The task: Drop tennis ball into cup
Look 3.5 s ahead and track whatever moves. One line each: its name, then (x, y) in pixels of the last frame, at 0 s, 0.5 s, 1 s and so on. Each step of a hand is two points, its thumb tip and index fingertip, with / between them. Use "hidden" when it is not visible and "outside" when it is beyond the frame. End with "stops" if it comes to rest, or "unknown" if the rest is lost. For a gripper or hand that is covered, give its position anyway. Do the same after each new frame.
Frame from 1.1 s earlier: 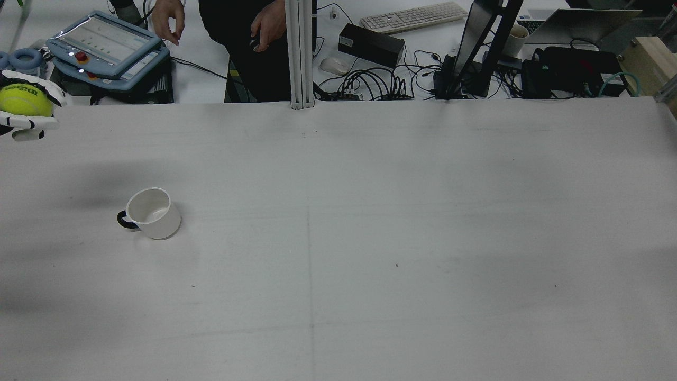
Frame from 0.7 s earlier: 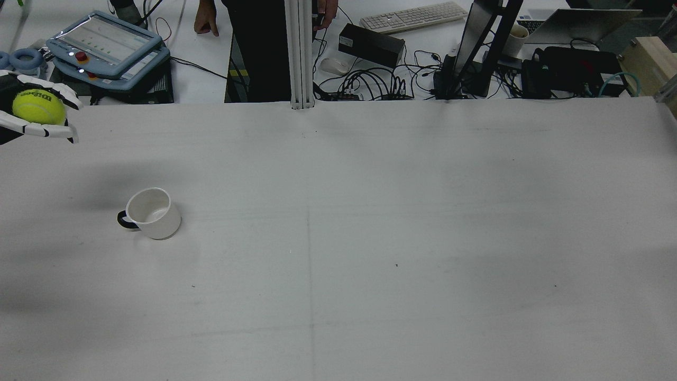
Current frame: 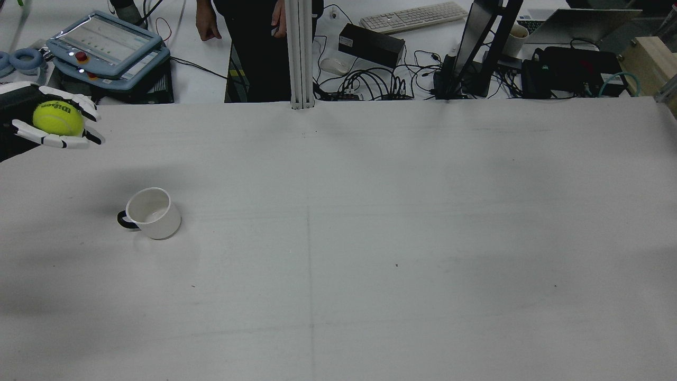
yellow tennis ball: (58, 120) (70, 125) (91, 139) (102, 151) (123, 176) (150, 211) (156, 213) (157, 213)
robot hand: (88, 143)/(100, 142) (99, 148)/(112, 146) (119, 161)/(131, 159) (128, 173)/(138, 170) (131, 180)/(140, 168) (129, 182)/(137, 154) (92, 146)/(103, 124) outside
human hand on the right: (273, 31)/(275, 37) outside outside (280, 41)/(284, 49) outside outside outside outside

